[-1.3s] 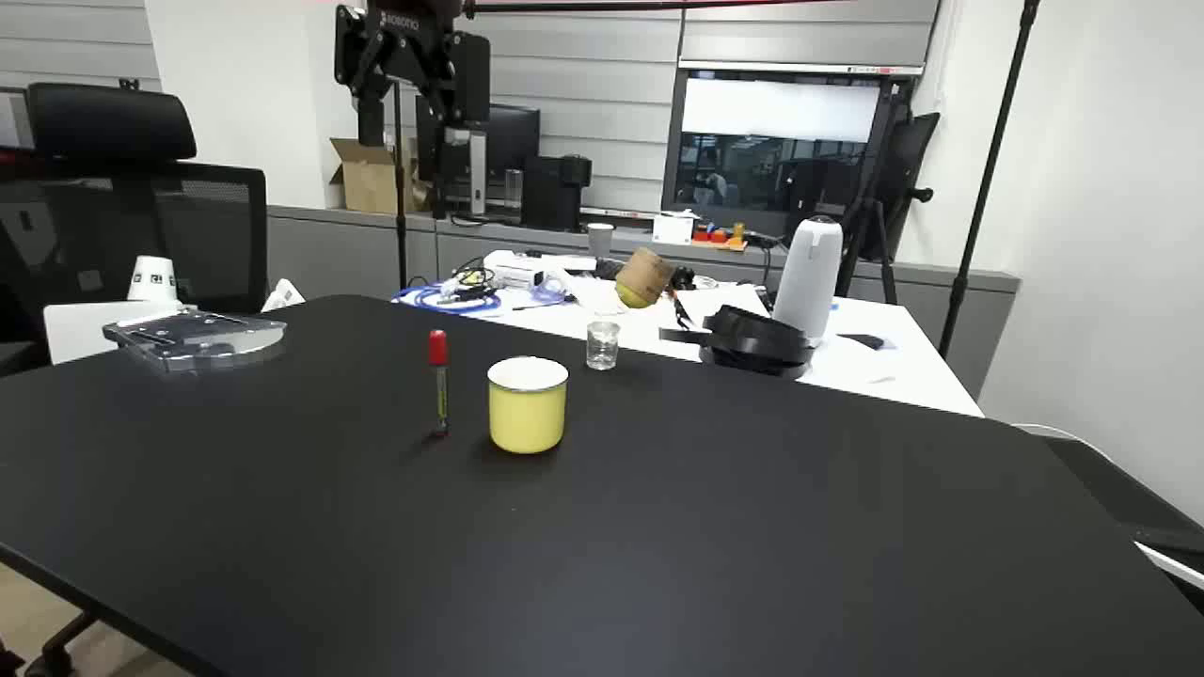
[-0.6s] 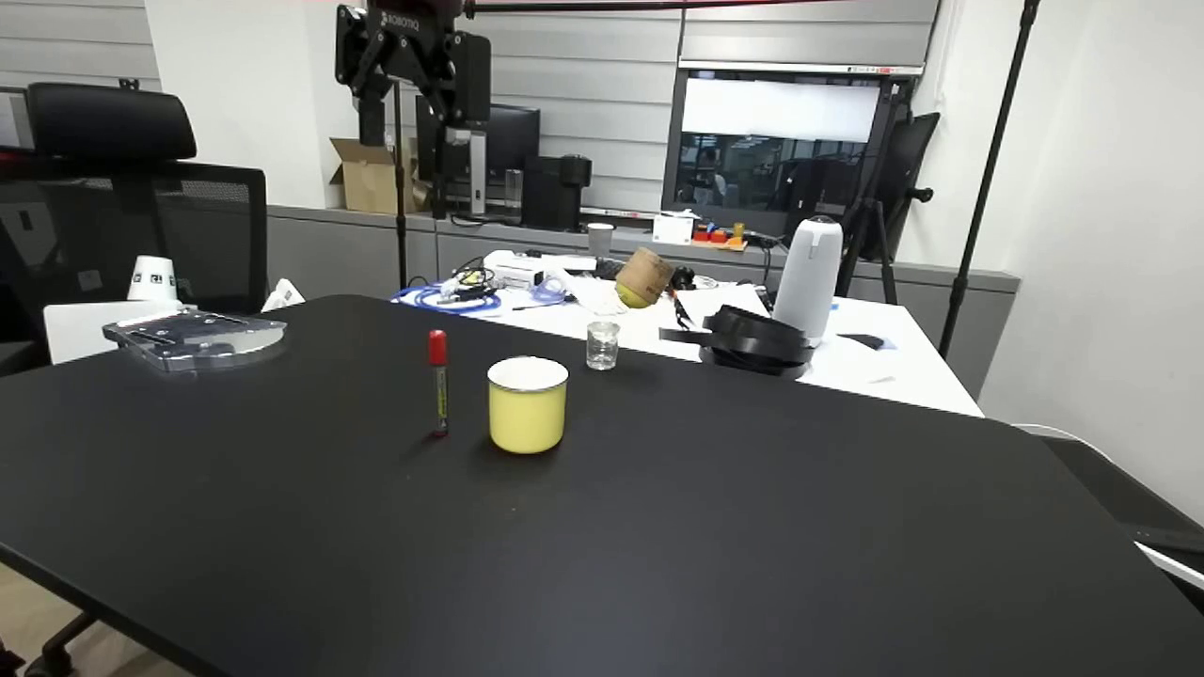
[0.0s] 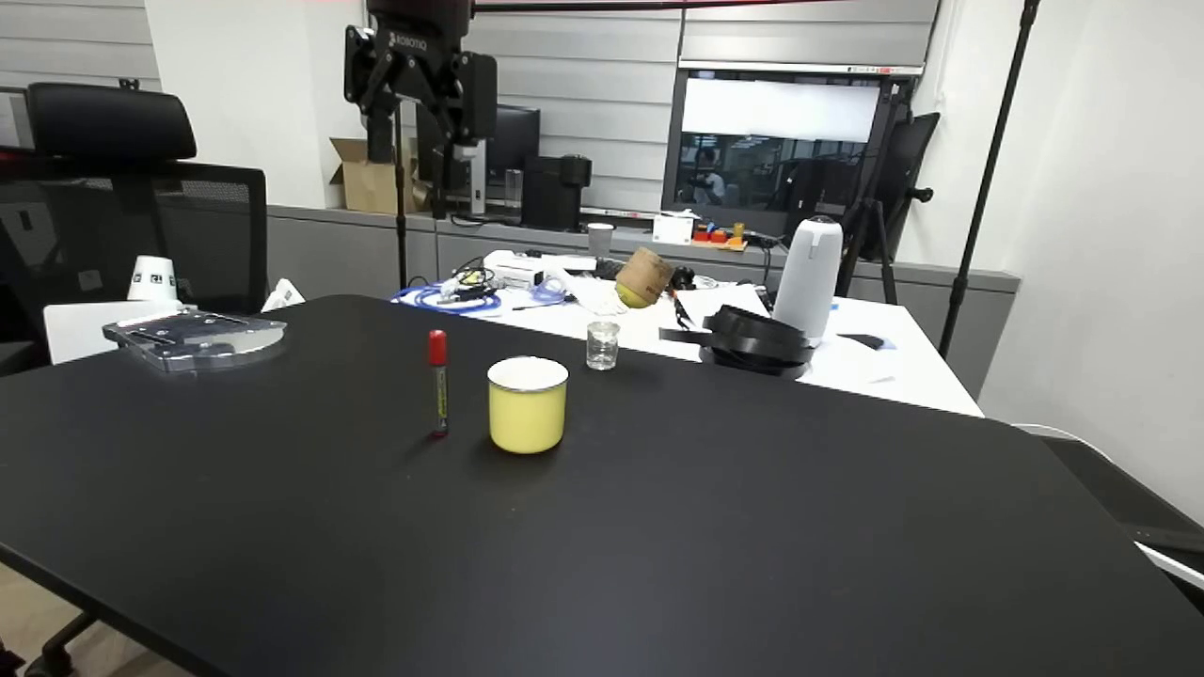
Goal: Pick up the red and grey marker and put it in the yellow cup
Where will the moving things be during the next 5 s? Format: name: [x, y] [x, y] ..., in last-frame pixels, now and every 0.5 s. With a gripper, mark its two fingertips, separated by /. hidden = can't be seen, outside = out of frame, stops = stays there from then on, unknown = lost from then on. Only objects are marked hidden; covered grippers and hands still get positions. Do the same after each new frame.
red and grey marker: [440, 384] [440, 384] [440, 384] [440, 384] [440, 384] [440, 384] [444, 377] [467, 349] [493, 317] [517, 290] [513, 325]
black two-finger gripper: [380, 162]/[463, 160] [384, 230]/[458, 242] [388, 299]/[453, 323] [397, 321]/[461, 345] [399, 333]/[458, 354] [415, 343]/[445, 354] [429, 341]/[451, 347] [453, 312]/[473, 317] [479, 279]/[498, 283] [502, 250]/[521, 254] [496, 280]/[523, 288]

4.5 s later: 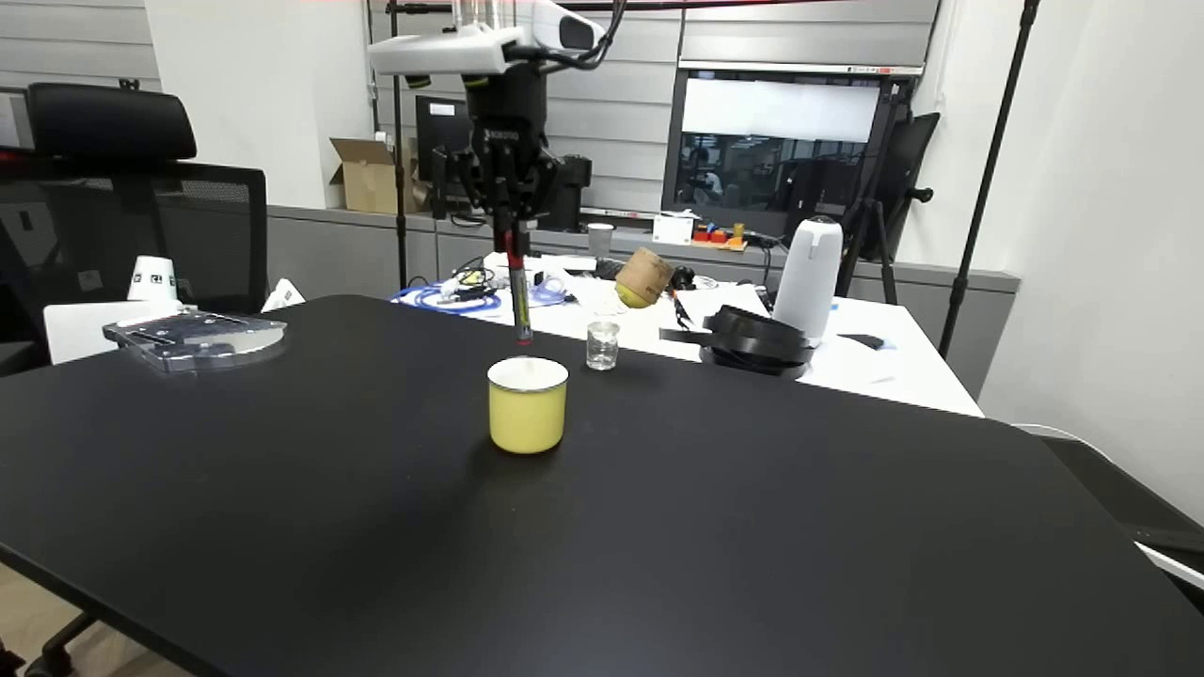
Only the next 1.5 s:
red and grey marker: [517, 288] [513, 323] [509, 358] [506, 385]
black two-finger gripper: [502, 248]/[521, 252] [496, 278]/[522, 286] [490, 307]/[524, 319] [485, 331]/[525, 346]

